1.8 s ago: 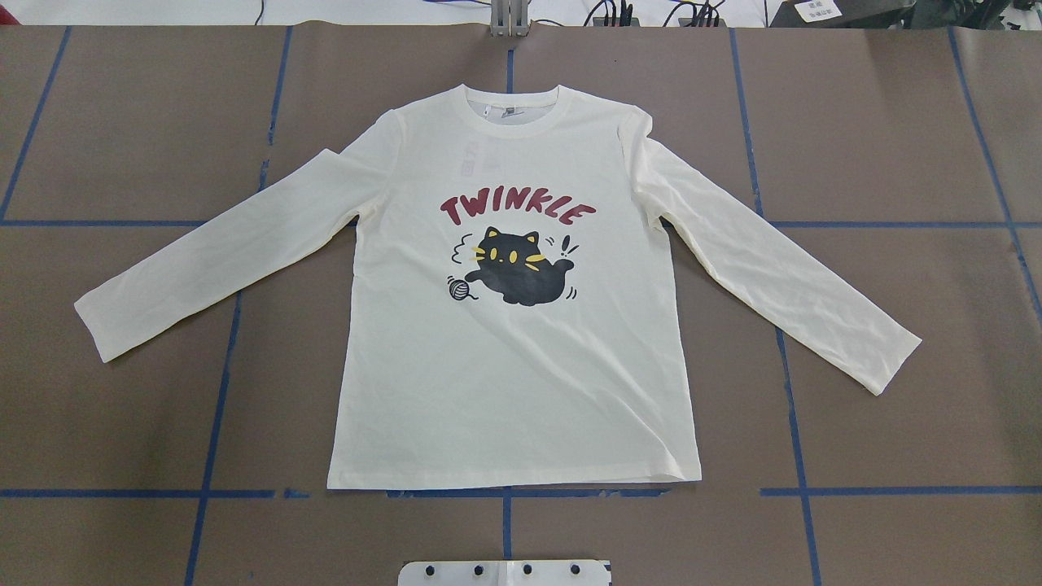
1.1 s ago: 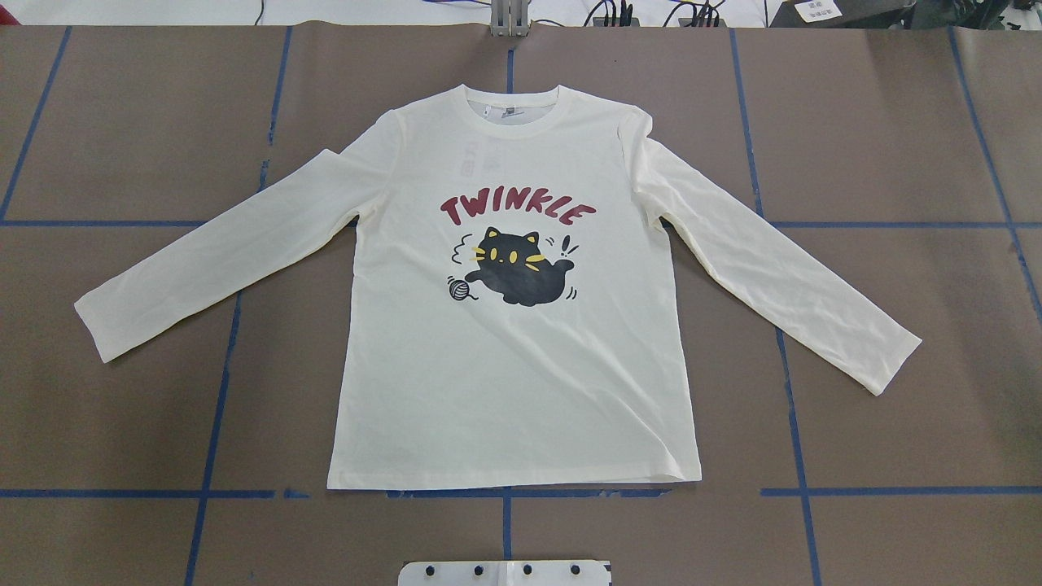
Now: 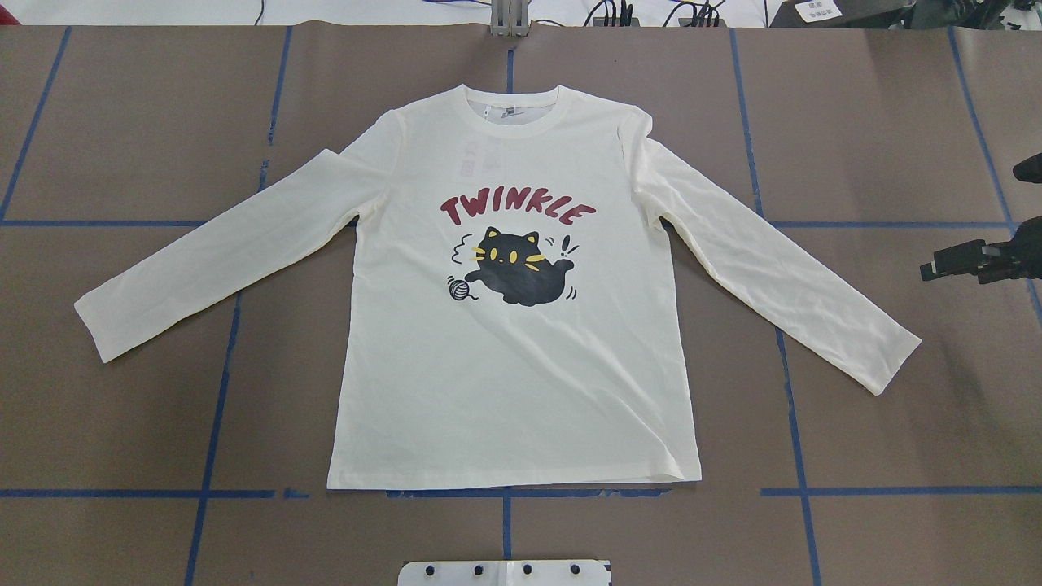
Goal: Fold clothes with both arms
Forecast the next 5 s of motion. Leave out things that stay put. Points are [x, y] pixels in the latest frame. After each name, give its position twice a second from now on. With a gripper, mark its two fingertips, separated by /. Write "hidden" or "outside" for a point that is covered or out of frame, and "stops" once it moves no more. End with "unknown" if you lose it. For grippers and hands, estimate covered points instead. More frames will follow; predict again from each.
white long-sleeved shirt: [508, 290] [508, 290] [508, 290] [508, 290] [508, 290] [508, 290] [508, 290] [504, 288] [493, 286] [482, 282] [474, 288]
robot's right gripper: [923, 274]/[976, 277] [887, 329]/[942, 331] [874, 353]/[930, 352] [872, 361]/[929, 360] [875, 365]/[925, 363] [882, 366]/[909, 366] [881, 357]/[882, 357] [836, 296]/[837, 296] [734, 176]/[735, 176] [580, 52]/[581, 52] [433, 70]/[434, 70]

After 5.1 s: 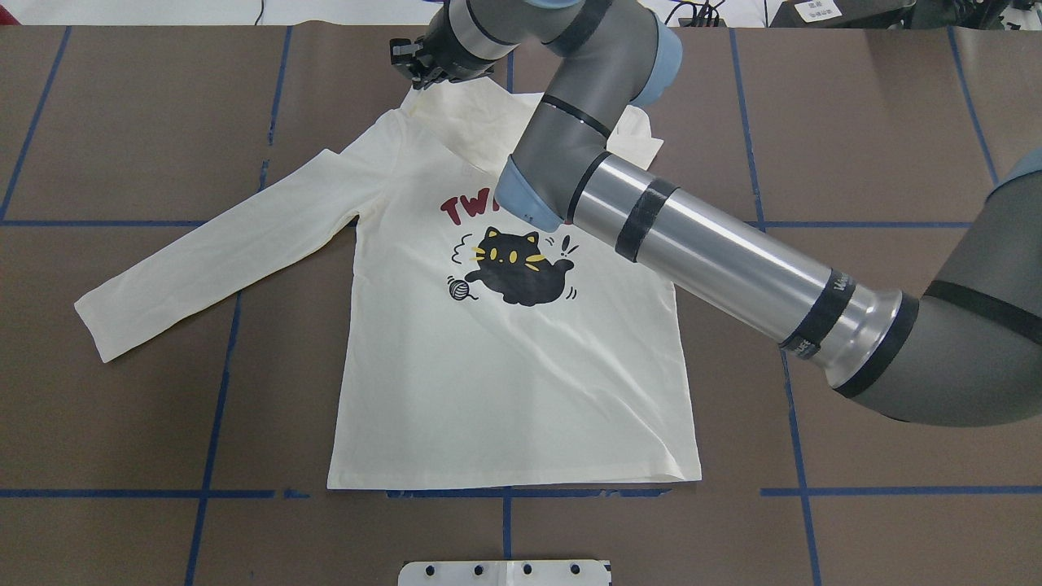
robot's left gripper: outside outside outside outside outside [32, 282]/[91, 260] [72, 336]/[130, 311] [67, 347]/[126, 323] [74, 343]/[126, 322] [95, 335]/[119, 325] [115, 326]/[117, 325]
robot's right gripper: [419, 84]/[420, 84] [370, 125]/[387, 125] [328, 129]/[392, 135] [376, 129]/[440, 142] [521, 142]/[586, 148] [679, 153]/[743, 150] [715, 165]/[778, 160] stops

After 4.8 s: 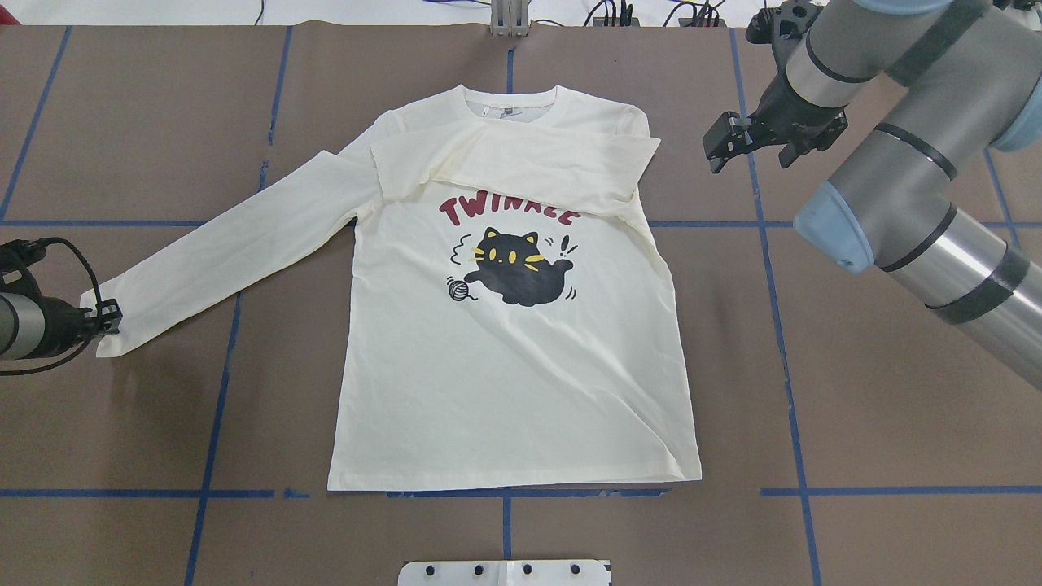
white long-sleeved shirt: [474, 293] [480, 293] [490, 291] [505, 292] stops
robot's left gripper: [111, 329]/[113, 328] [143, 300]/[144, 299] [235, 164]/[236, 164] [400, 56]/[401, 56] [567, 66]/[568, 65] [596, 115]/[597, 115] [630, 154]/[656, 140] [599, 163]/[657, 137] [510, 198]/[569, 180] [356, 249]/[420, 244] [298, 280]/[365, 276]
robot's right gripper: [715, 168]/[778, 163] [732, 174]/[796, 170] [808, 194]/[874, 192] [867, 211]/[933, 212] [878, 213]/[943, 216] [879, 213]/[944, 216] [877, 213]/[942, 216] [869, 211]/[934, 214] [802, 240]/[867, 246] [715, 316]/[781, 327] [672, 397]/[737, 407]

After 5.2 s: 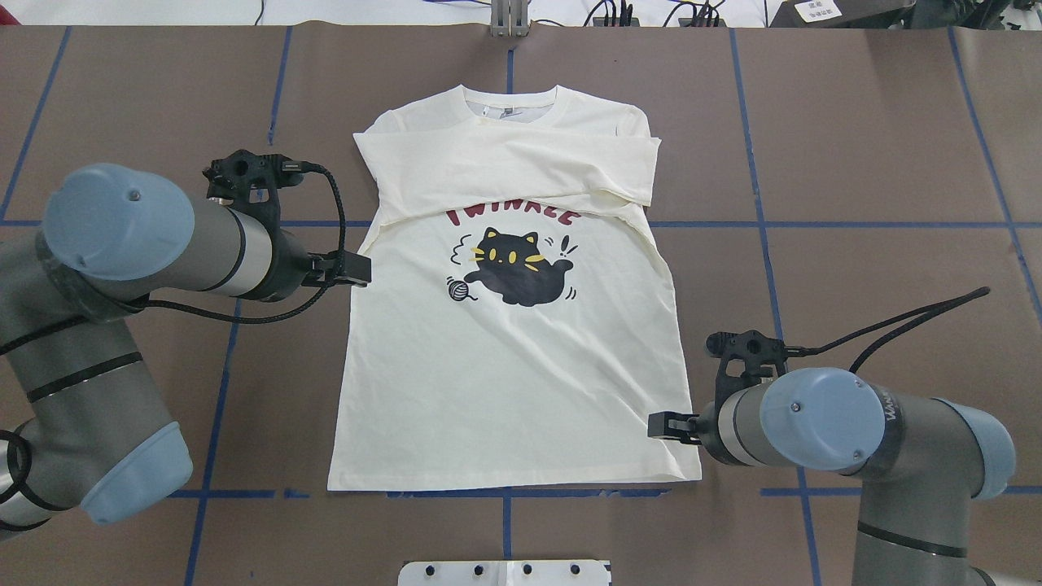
robot's left gripper: [296, 281]/[363, 278] [298, 281]/[365, 277] [302, 280]/[369, 276] [303, 279]/[370, 275] [305, 278]/[372, 274] [306, 279]/[373, 275] [322, 314]/[388, 300] [347, 425]/[406, 400] [321, 477]/[379, 452] [309, 494]/[366, 470] [311, 499]/[365, 477]
robot's right gripper: [665, 428]/[729, 437] [677, 453]/[741, 460] [683, 465]/[741, 471] [681, 473]/[735, 478] [687, 480]/[722, 483] [700, 485]/[701, 485] [692, 476]/[693, 476] [684, 454]/[685, 454] [683, 446]/[684, 446] stops

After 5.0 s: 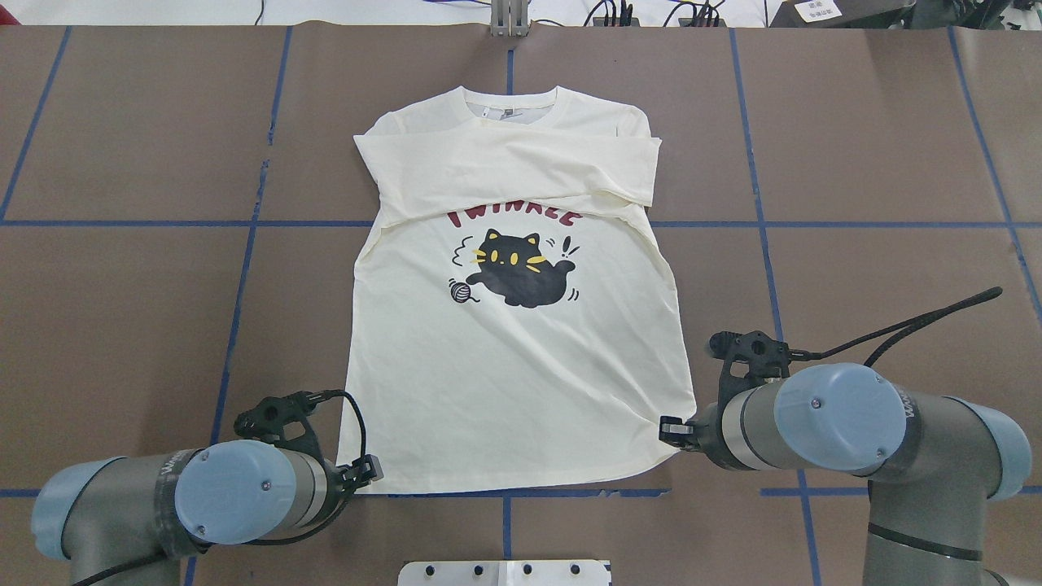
white long-sleeved shirt: [511, 298] [511, 298] [511, 298] [510, 298] [509, 299] [507, 304] [512, 334] [522, 373] [516, 354] [512, 306] [506, 277]
robot's left gripper: [310, 499]/[365, 477] [317, 498]/[365, 479] [334, 490]/[356, 481] [335, 479]/[352, 472] [345, 473]/[346, 472] [321, 476]/[322, 476] [316, 507]/[317, 507] [321, 565]/[322, 565] [318, 527]/[320, 527] [324, 388]/[326, 387] [314, 269]/[315, 269]
robot's right gripper: [684, 441]/[685, 441] [685, 439]/[686, 439] [686, 436]/[688, 436] [688, 433]/[689, 433] [688, 432]/[689, 433] [704, 434]/[706, 435] [747, 465]/[748, 465] [775, 528]/[776, 529] [729, 449]/[730, 450] [704, 302]/[705, 303] [678, 222]/[679, 222]

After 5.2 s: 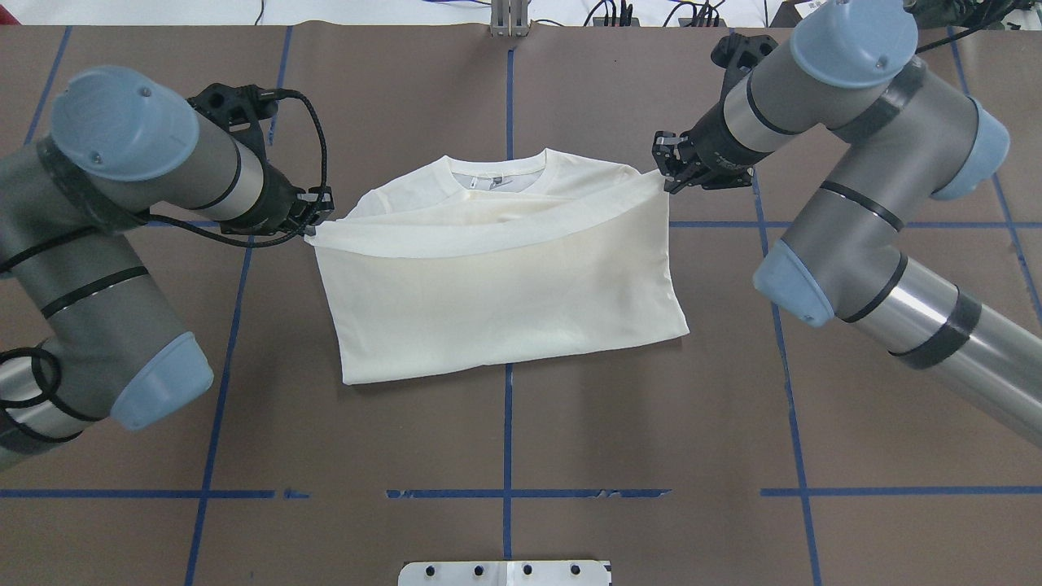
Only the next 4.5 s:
white long-sleeved shirt: [502, 269] [503, 258] [503, 251] [507, 249] [508, 252] [508, 252] [508, 252] [508, 252] [524, 263] [543, 275]
robot's left gripper: [310, 227]/[312, 227] [321, 190]/[322, 190] [323, 180]/[324, 180] [337, 172]/[338, 171] [341, 171]/[343, 171] [310, 165]/[361, 153] [303, 158]/[363, 143] stops
robot's right gripper: [668, 186]/[669, 186] [654, 147]/[655, 147] [656, 143]/[657, 144] [654, 144]/[655, 144] [643, 143]/[662, 150] [636, 162]/[687, 179] [653, 255]/[708, 267] [648, 294]/[697, 301] [667, 307]/[681, 309] [711, 345]/[712, 345]

